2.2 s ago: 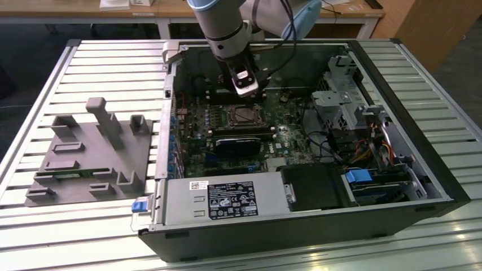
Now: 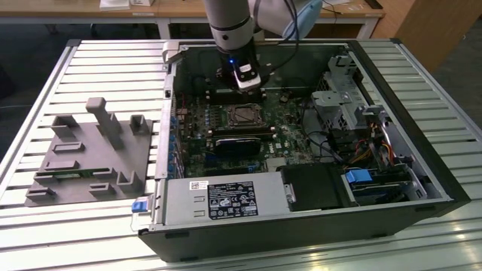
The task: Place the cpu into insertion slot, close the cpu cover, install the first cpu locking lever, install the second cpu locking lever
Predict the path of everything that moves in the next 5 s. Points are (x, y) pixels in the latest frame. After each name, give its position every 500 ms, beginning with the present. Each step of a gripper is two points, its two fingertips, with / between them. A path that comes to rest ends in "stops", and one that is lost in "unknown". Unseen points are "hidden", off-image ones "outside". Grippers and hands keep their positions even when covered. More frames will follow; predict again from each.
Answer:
gripper: (247, 103)/(247, 103) (243, 104)/(243, 104) (242, 104)/(242, 104) (243, 106)/(243, 106) (243, 108)/(243, 108) (244, 110)/(244, 110) (245, 113)/(245, 113) (245, 115)/(245, 115) stops

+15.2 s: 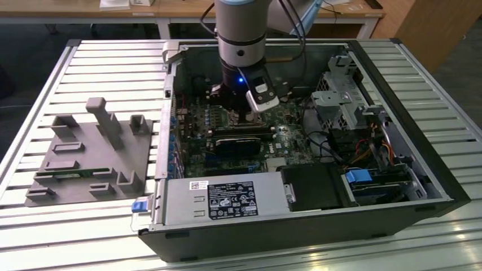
gripper: (243, 123)/(243, 123) (240, 124)/(240, 124) (239, 126)/(239, 126) (239, 126)/(239, 126) (239, 126)/(239, 126) (238, 126)/(238, 126) (237, 126)/(236, 126) (236, 127)/(236, 127) (235, 128)/(235, 128) stops

